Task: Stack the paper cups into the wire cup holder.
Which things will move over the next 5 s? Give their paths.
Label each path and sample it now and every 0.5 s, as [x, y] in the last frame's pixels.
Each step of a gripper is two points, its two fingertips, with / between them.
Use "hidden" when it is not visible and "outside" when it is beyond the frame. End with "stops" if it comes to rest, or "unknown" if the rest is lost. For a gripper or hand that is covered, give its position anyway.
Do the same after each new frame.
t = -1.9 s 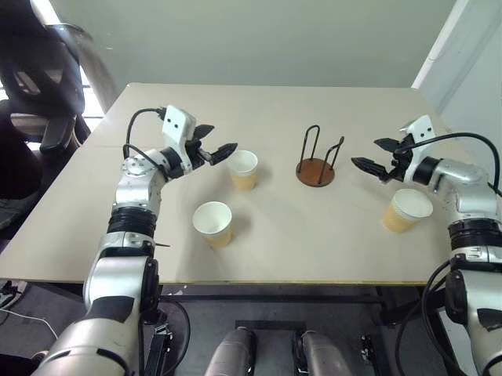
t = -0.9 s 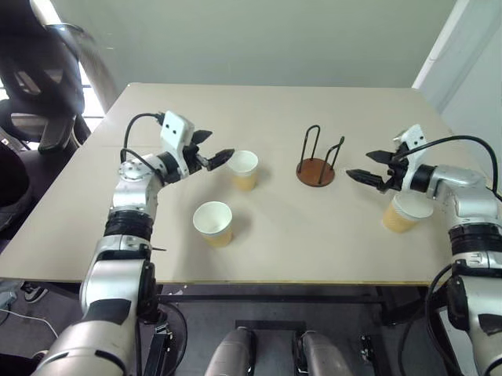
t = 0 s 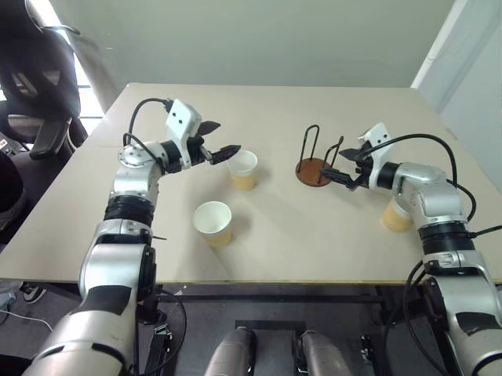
wire cup holder with wooden base: [318, 159] [318, 159] [317, 161] [313, 166] [296, 177] [286, 187] [287, 189] stops
left gripper: [221, 125]/[241, 146] [219, 123]/[240, 145] [219, 123]/[239, 145] [218, 124]/[239, 146] [215, 127]/[234, 151] [214, 129]/[231, 154] [214, 129]/[232, 154] [215, 129]/[232, 154] [216, 129]/[233, 153] [217, 127]/[234, 151] [224, 131]/[239, 156]
right gripper: [338, 152]/[319, 171] [323, 154]/[305, 173] [314, 159]/[307, 167] [310, 164]/[306, 168] [295, 175]/[292, 180] [288, 184]/[285, 192] [289, 183]/[289, 200] [291, 181]/[293, 208] [294, 177]/[296, 207] [309, 173]/[310, 204] [320, 165]/[317, 197]

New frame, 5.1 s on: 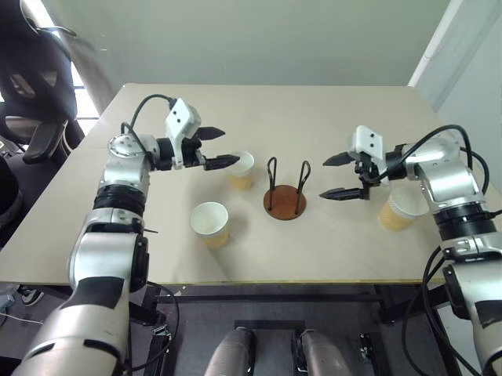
yellow and white paper cup: [406, 211] [406, 211] [406, 211] [406, 211] [406, 210] [406, 209] [394, 199] [360, 164] [333, 144] [311, 144] [298, 149]
left gripper: [226, 132]/[240, 157] [228, 135]/[242, 161] [243, 136]/[251, 165] [251, 136]/[255, 166] [251, 137]/[254, 168] [249, 142]/[251, 173] [240, 147]/[242, 179] [234, 149]/[236, 180] [235, 149]/[238, 179] [239, 149]/[241, 179] [239, 149]/[242, 179]
right gripper: [322, 164]/[318, 195] [340, 154]/[336, 187] [374, 174]/[374, 211] [398, 194]/[403, 231] [406, 205]/[411, 234] [408, 211]/[411, 226] [398, 203]/[400, 213] [366, 170]/[366, 180] [343, 151]/[341, 162] [323, 151]/[320, 163] [312, 155]/[308, 167]

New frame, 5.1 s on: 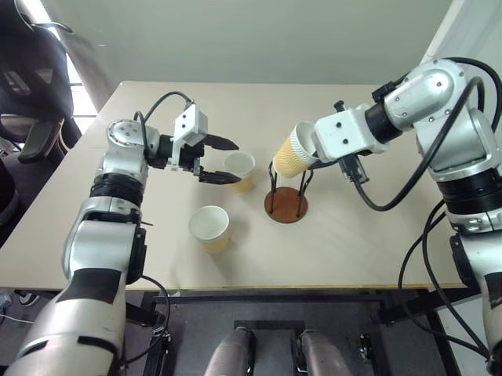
yellow and white paper cup: [297, 150] [294, 167] [289, 189] stops
yellow and white paper cup: [242, 170] [242, 170] [242, 170] [242, 170] [242, 170] [242, 170] [242, 170] [242, 170] [242, 170] [238, 172] [226, 173]
left gripper: [239, 149]/[242, 179] [238, 148]/[240, 179] [237, 146]/[240, 177] [233, 143]/[238, 174] [228, 142]/[231, 174] [225, 142]/[222, 175] [228, 143]/[223, 178] [238, 151]/[230, 184] [238, 159]/[231, 188] [236, 169]/[230, 184] [225, 175]/[221, 187]
right gripper: [311, 156]/[307, 168] [308, 159]/[310, 174] [296, 153]/[307, 181] [297, 139]/[304, 179] [318, 136]/[314, 174] [326, 144]/[323, 181] [332, 148]/[330, 185] [332, 148]/[331, 186] [331, 148]/[330, 186] [334, 148]/[334, 187] [348, 153]/[350, 192]

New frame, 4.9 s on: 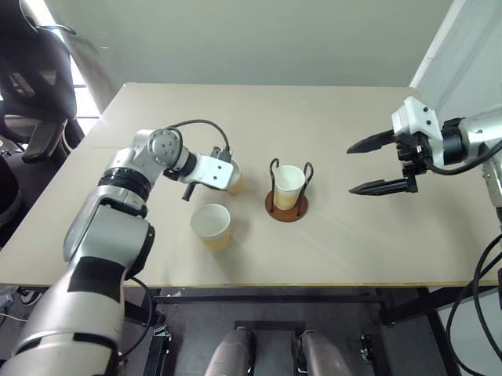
yellow and white paper cup: [229, 175] [215, 166] [236, 132] [255, 127] [286, 114] [305, 132] [297, 141] [294, 146] [294, 162] [296, 182] [296, 182]
left gripper: [227, 177]/[224, 188] [216, 169]/[213, 181] [238, 137]/[234, 150] [255, 132]/[250, 145] [285, 120]/[282, 133] [303, 137]/[299, 151] [295, 146]/[290, 159] [292, 150]/[287, 163] [293, 153]/[282, 172] [300, 146]/[278, 177] [291, 142]/[268, 178]
right gripper: [347, 152]/[348, 191] [351, 157]/[355, 196] [357, 162]/[361, 200] [366, 164]/[370, 201] [369, 168]/[375, 204] [369, 169]/[375, 207] [367, 171]/[373, 208] [367, 171]/[373, 209] stops

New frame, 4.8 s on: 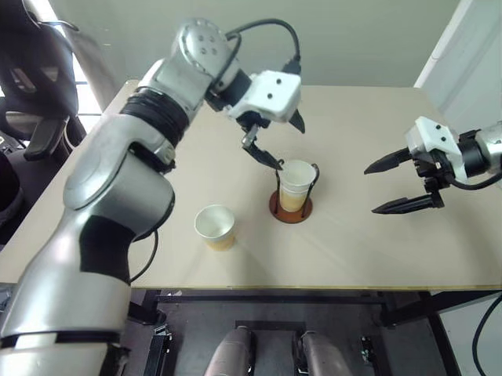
yellow and white paper cup: [213, 226] [213, 226] [213, 226] [213, 226] [213, 226] [213, 226] [213, 226] [213, 226] [211, 227] [211, 216] [221, 177]
left gripper: [304, 133]/[283, 170] [272, 156]/[245, 190] [239, 179]/[206, 210] [232, 197]/[200, 230] [222, 205]/[187, 238] [211, 215]/[175, 247] [207, 222]/[171, 253] [209, 228]/[174, 256] [207, 233]/[184, 251] [204, 221]/[199, 228] [218, 182]/[214, 190]
right gripper: [363, 173]/[371, 211] [364, 174]/[372, 213] [365, 175]/[373, 214] [344, 177]/[355, 219] [346, 176]/[358, 218] [344, 177]/[357, 218] [341, 177]/[355, 219] [339, 179]/[354, 221] [338, 182]/[353, 224] [339, 183]/[354, 225] [343, 179]/[357, 221]

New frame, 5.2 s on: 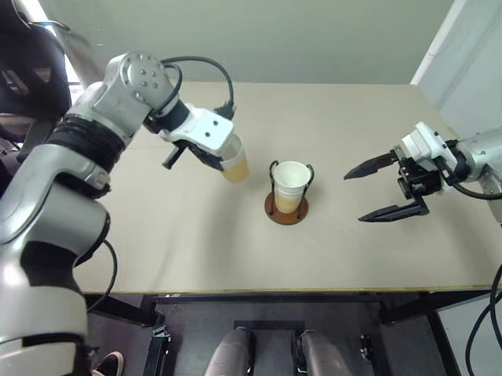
yellow and white paper cup: [228, 157] [241, 139] [262, 117] [288, 122] [296, 134] [290, 153] [291, 153] [290, 155] [289, 157] [290, 158] [292, 160]
left gripper: [226, 162]/[223, 171] [238, 144]/[236, 154] [259, 122]/[256, 133] [283, 128]/[281, 139] [290, 137]/[288, 150] [283, 152]/[281, 165] [284, 153]/[281, 166] [283, 154]/[281, 167] [282, 155]/[280, 169] [284, 157]/[281, 171] [285, 159]/[283, 172]
right gripper: [344, 179]/[358, 219] [346, 181]/[361, 222] [348, 182]/[363, 222] [352, 181]/[366, 222] [353, 180]/[368, 221] [352, 177]/[367, 218] [360, 154]/[373, 196] [365, 146]/[378, 189] [368, 139]/[379, 182] [370, 132]/[381, 176] [372, 128]/[382, 172]

